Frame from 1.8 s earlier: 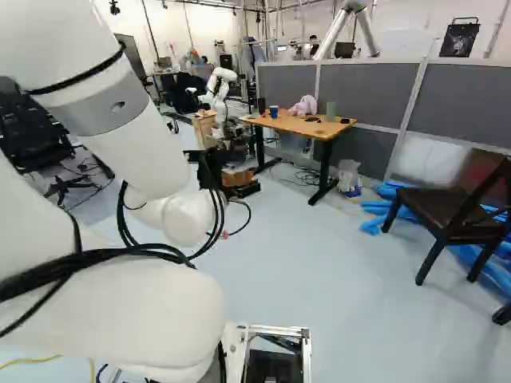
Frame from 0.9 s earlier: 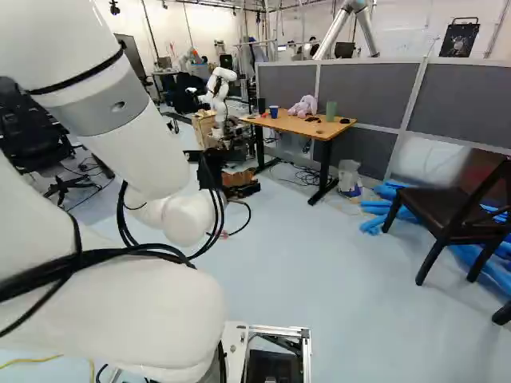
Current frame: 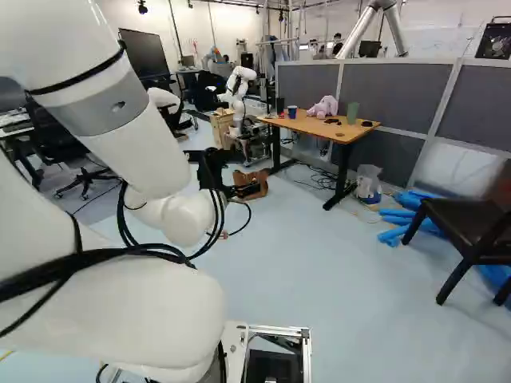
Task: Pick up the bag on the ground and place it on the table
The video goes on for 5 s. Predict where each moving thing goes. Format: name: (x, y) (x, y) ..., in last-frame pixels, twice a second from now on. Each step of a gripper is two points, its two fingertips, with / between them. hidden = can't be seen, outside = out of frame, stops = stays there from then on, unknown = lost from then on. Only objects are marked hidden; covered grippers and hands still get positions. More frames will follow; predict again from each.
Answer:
brown paper bag: (251, 184) (260, 187) (260, 188) (260, 190) (260, 192) (260, 195) (260, 198) (259, 202) (259, 205) (258, 209) (258, 214)

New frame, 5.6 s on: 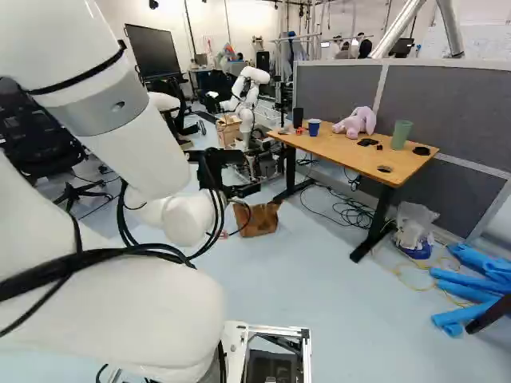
brown paper bag: (257, 219) (256, 224) (256, 230) (256, 236) (255, 242) (254, 249) (253, 256) (252, 264) (251, 271) stops

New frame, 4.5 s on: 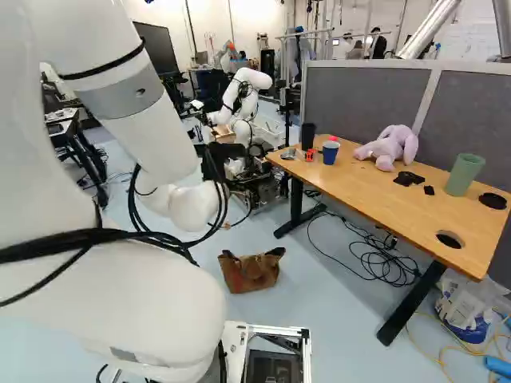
robot's right gripper: (218, 180)/(253, 180) (222, 178)/(254, 178) (225, 177)/(256, 178) (229, 183)/(257, 184) (232, 193)/(259, 195) (233, 204)/(259, 207) (233, 215)/(259, 219) (232, 226)/(257, 231) (232, 233)/(257, 239) (233, 239)/(258, 242) (233, 247)/(259, 243)

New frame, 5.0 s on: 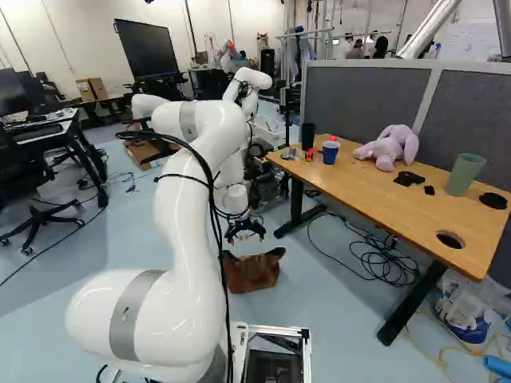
robot's right gripper: (233, 247)/(259, 243) (235, 254)/(258, 245) (237, 260)/(257, 247) (239, 266)/(256, 249) (242, 272)/(253, 252) (244, 276)/(253, 256) (245, 278)/(253, 260) (249, 273)/(251, 268) (249, 268)/(249, 268) (248, 265)/(249, 264) (248, 261)/(248, 260)

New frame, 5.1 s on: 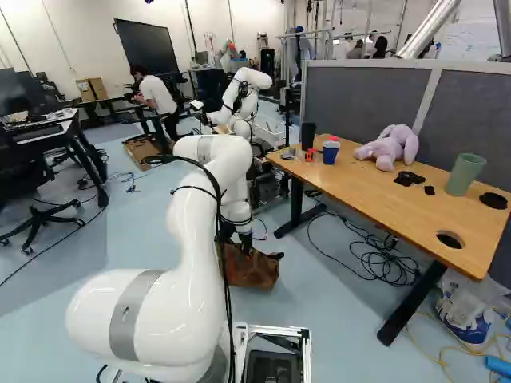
brown paper bag: (248, 266) (248, 262) (247, 257) (246, 253) (246, 249) (245, 244) (244, 239) (243, 234) (243, 229) (242, 223) (240, 216)
robot's right gripper: (248, 260)/(248, 259) (247, 256)/(247, 255) (246, 251)/(247, 251) (246, 247)/(246, 246) (245, 242)/(245, 242) (244, 238)/(244, 237) (243, 233)/(243, 232) (242, 227)/(242, 227) (242, 222)/(242, 221) (241, 215)/(241, 214) (240, 209)/(240, 209)

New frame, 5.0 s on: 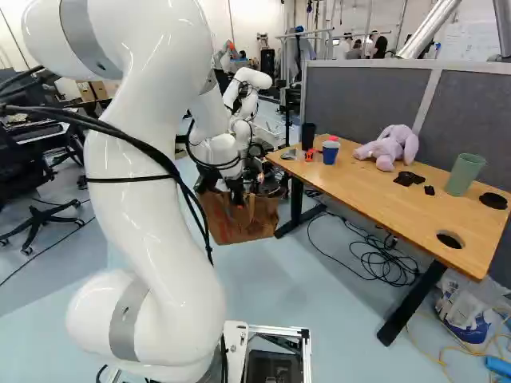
brown paper bag: (240, 216) (239, 210) (238, 205) (236, 199) (234, 193) (232, 187) (231, 180) (230, 174) (228, 166) (226, 158) (224, 148)
robot's right gripper: (240, 209)/(240, 209) (239, 204)/(239, 204) (238, 199)/(238, 198) (236, 193)/(237, 193) (235, 188)/(235, 187) (234, 182)/(234, 181) (232, 176)/(232, 176) (230, 170)/(230, 170) (228, 164)/(228, 163) (226, 156)/(226, 156) (224, 147)/(224, 146)

